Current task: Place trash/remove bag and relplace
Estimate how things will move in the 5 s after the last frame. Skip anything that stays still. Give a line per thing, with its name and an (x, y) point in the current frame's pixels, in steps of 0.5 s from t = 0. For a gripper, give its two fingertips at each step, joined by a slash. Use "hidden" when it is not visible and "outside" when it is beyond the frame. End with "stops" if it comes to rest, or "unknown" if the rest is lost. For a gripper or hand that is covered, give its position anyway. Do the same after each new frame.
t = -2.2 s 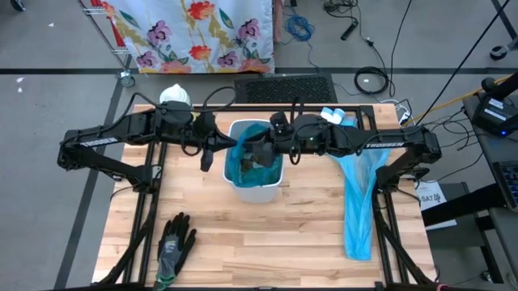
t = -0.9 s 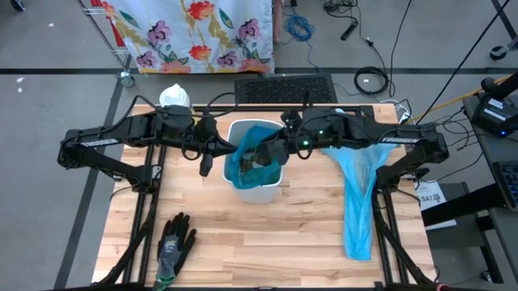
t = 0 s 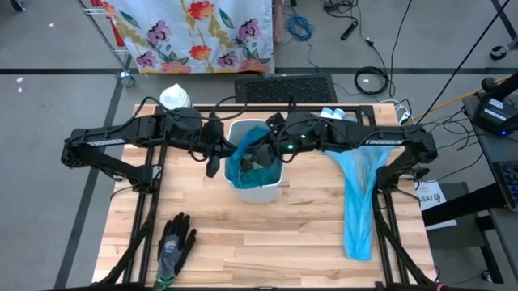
robot's left gripper: (241, 151)/(241, 151) (240, 153)/(240, 154) (240, 154)/(240, 154) (239, 159)/(239, 159) (240, 166)/(240, 166) (243, 163)/(243, 163) (246, 159)/(246, 159) (246, 157)/(246, 157) (246, 157)/(246, 157) stops
robot's right gripper: (246, 149)/(249, 146) (238, 148)/(240, 146) (238, 146)/(238, 146) (239, 143)/(239, 143) (259, 140)/(259, 140) (269, 146)/(271, 140) (283, 135)/(284, 127) (275, 131)/(275, 121) (253, 149)/(250, 139) (247, 151)/(245, 146) (253, 139)/(253, 139)

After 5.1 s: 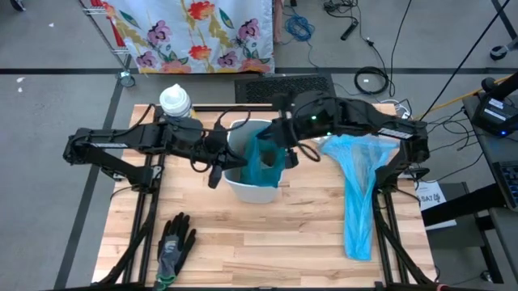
robot's left gripper: (247, 162)/(247, 163) (253, 165)/(253, 166) (252, 165)/(252, 166) (245, 152)/(245, 152) (248, 142)/(248, 142) (248, 144)/(248, 144) (249, 133)/(249, 134) (259, 141)/(259, 141) (258, 137)/(258, 138) stops
robot's right gripper: (256, 136)/(256, 136) (267, 127)/(267, 127) (274, 122)/(274, 122) (259, 143)/(259, 143) (248, 141)/(248, 141) (247, 129)/(247, 129) (247, 131)/(247, 129) (252, 131)/(254, 123) (264, 136)/(265, 128) (280, 159)/(281, 152) (271, 164)/(272, 157)

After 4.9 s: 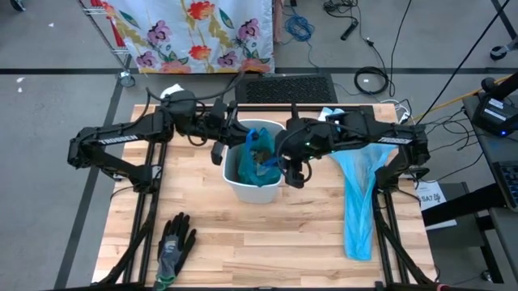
robot's left gripper: (258, 136)/(258, 137) (258, 140)/(258, 140) (258, 140)/(258, 141) (258, 140)/(258, 141) (258, 142)/(257, 143) (257, 143)/(257, 143) (257, 145)/(257, 145) (257, 148)/(257, 148) (258, 147)/(258, 148) (264, 145)/(263, 146) (268, 133)/(268, 134)
robot's right gripper: (273, 164)/(273, 156) (280, 163)/(281, 156) (283, 155)/(285, 148) (277, 163)/(278, 155) (277, 167)/(277, 159) (278, 170)/(279, 162) (264, 169)/(264, 161) (265, 153)/(265, 153) (263, 138)/(263, 138) (260, 137)/(260, 137) (254, 146)/(254, 146)

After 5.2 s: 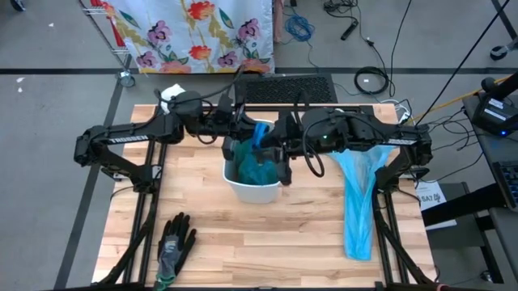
robot's left gripper: (268, 128)/(268, 129) (267, 123)/(267, 123) (267, 123)/(267, 123) (267, 123)/(267, 123) (267, 123)/(267, 123) (260, 120)/(260, 120) (260, 121)/(260, 121) (251, 108)/(251, 108) (241, 103)/(241, 103) (244, 113)/(244, 114) (261, 132)/(261, 132)
robot's right gripper: (252, 152)/(253, 147) (259, 160)/(260, 151) (274, 161)/(275, 152) (282, 144)/(286, 137) (294, 139)/(294, 138) (273, 128)/(273, 128) (246, 135)/(246, 135) (234, 136)/(234, 136) (230, 155)/(230, 155) (250, 135)/(250, 135) (261, 123)/(261, 123)

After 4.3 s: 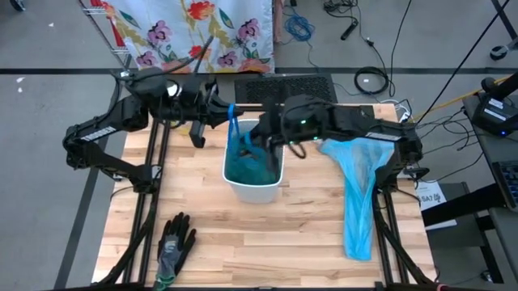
robot's left gripper: (243, 111)/(243, 111) (253, 123)/(253, 124) (269, 134)/(269, 134) (278, 131)/(278, 131) (280, 116)/(280, 117) (280, 111)/(280, 111) (277, 113)/(277, 114) (276, 114)/(276, 114) (276, 112)/(276, 112) (269, 111)/(269, 111) (258, 106)/(258, 107)
robot's right gripper: (239, 141)/(239, 141) (261, 125)/(261, 125) (261, 123)/(261, 123) (261, 127)/(261, 127) (263, 137)/(263, 137) (284, 142)/(284, 142) (293, 166)/(293, 166) (281, 148)/(281, 148) (270, 139)/(270, 139) (245, 146)/(245, 146) (244, 152)/(244, 152)

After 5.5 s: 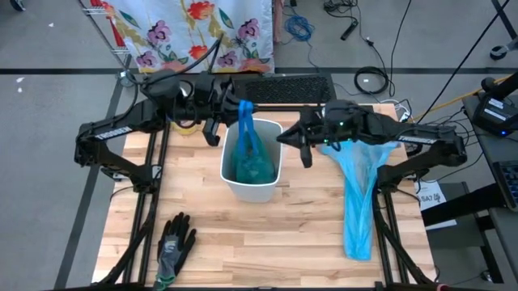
teal drawstring trash bag: (253, 158) (251, 154) (250, 154) (250, 154) (249, 154) (247, 152) (243, 150) (239, 145) (241, 141) (255, 123) (298, 86)
robot's left gripper: (257, 108)/(257, 108) (248, 100)/(248, 101) (247, 103)/(247, 104) (248, 105)/(248, 105) (247, 97)/(247, 98) (246, 89)/(246, 89) (253, 89)/(253, 89) (251, 93)/(251, 93) (233, 93)/(233, 93) (215, 99)/(215, 100) (202, 102)/(202, 103)
robot's right gripper: (276, 139)/(276, 139) (266, 158)/(267, 147) (258, 147)/(262, 129) (256, 141)/(259, 120) (254, 162)/(250, 143) (254, 169)/(248, 151) (237, 165)/(234, 145) (214, 160)/(213, 145) (221, 138)/(221, 138) (245, 102)/(245, 102) (305, 44)/(305, 44)

